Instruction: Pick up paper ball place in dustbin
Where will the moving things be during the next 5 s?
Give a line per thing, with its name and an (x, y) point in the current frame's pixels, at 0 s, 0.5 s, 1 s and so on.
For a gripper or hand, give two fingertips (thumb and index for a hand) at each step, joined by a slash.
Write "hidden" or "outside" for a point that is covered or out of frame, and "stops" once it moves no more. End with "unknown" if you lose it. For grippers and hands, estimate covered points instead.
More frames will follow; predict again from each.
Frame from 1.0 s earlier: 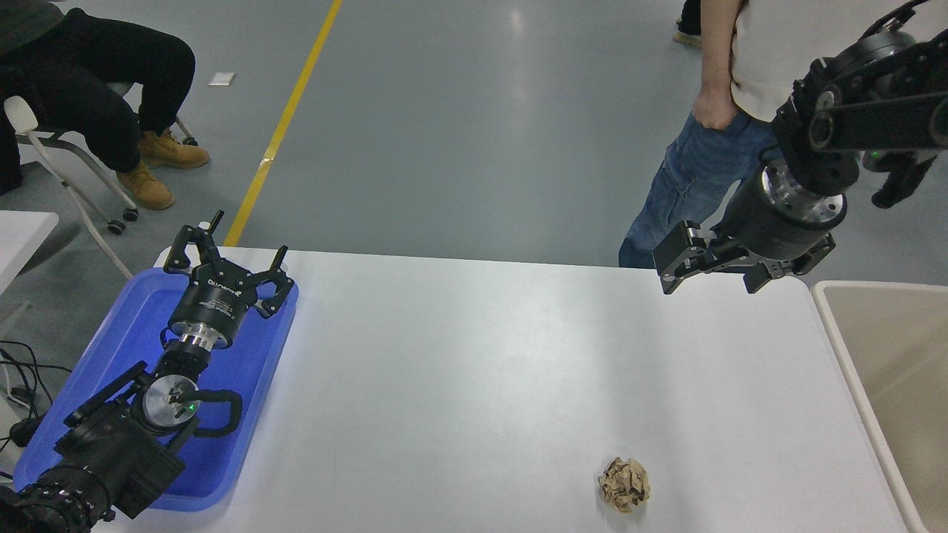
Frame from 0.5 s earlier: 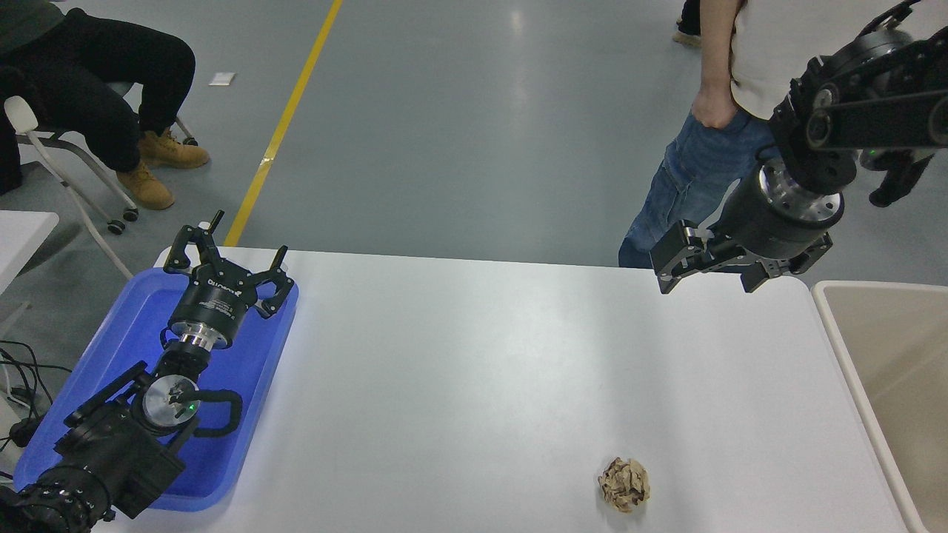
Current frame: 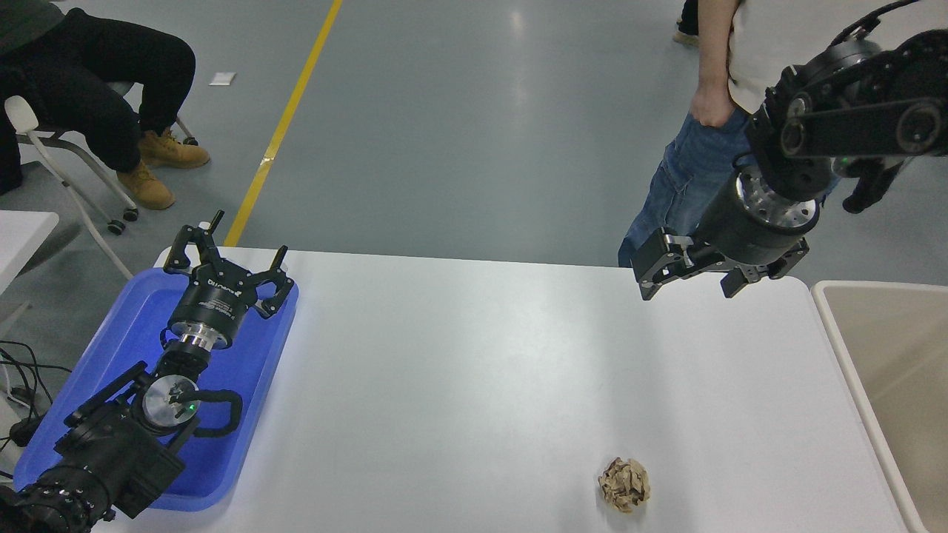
crumpled brown paper ball: (624, 484) (624, 484) (624, 484) (624, 484) (624, 484) (624, 484) (624, 484) (624, 484) (617, 478) (621, 441) (644, 351)
right gripper: (646, 296)/(729, 295) (630, 303)/(711, 300) (627, 296)/(707, 294) (642, 311)/(721, 314) (624, 378)/(695, 381) (607, 421)/(674, 423) (607, 457)/(673, 460) (604, 477)/(667, 480) (608, 470)/(643, 480) (620, 428)/(635, 443) (645, 336)/(660, 353)

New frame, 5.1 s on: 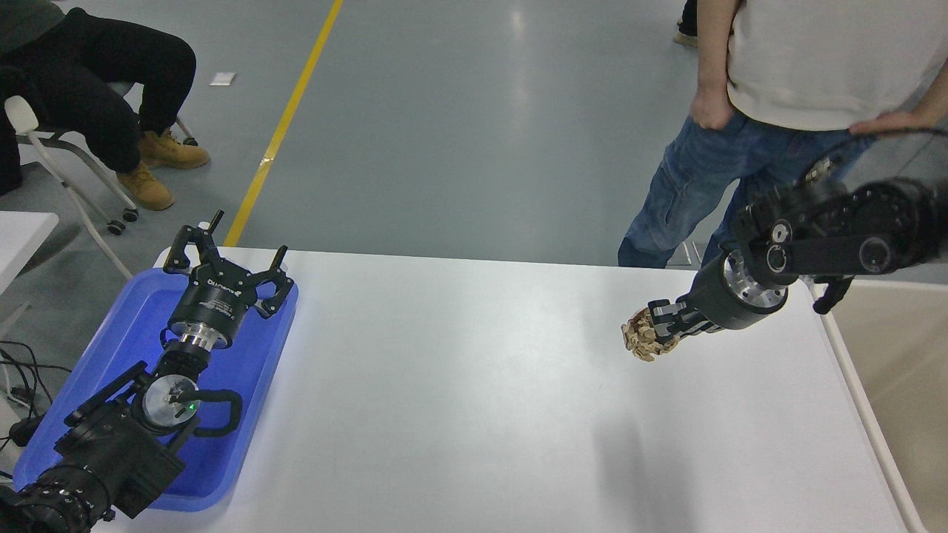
crumpled brown paper ball: (649, 333) (674, 270) (688, 246) (743, 234) (857, 259) (929, 316) (945, 380) (945, 422) hidden hidden hidden
right gripper: (650, 318)/(665, 335) (683, 254)/(691, 273) (699, 227)/(706, 252) (754, 221)/(758, 245) (860, 246)/(869, 267) (927, 308)/(934, 326) (941, 374)/(946, 390) (940, 404)/(946, 427) (921, 400)/(946, 441) outside outside
human hand on the left: (732, 113)/(717, 129) (732, 113)/(717, 129) (732, 113)/(717, 129) (732, 113)/(717, 129) (732, 113)/(717, 129) (731, 113)/(716, 129) (730, 113)/(715, 129) (730, 113)/(715, 129) (735, 113)/(720, 130) (757, 119)/(742, 135) (797, 129)/(782, 145)
human hand on the right: (850, 130)/(874, 139) outside outside (850, 129)/(874, 138) (849, 128)/(874, 138) (849, 130)/(874, 139) (849, 130)/(874, 139) (849, 129)/(874, 139) (854, 129)/(879, 139) (879, 131)/(902, 142) (918, 138)/(941, 147)

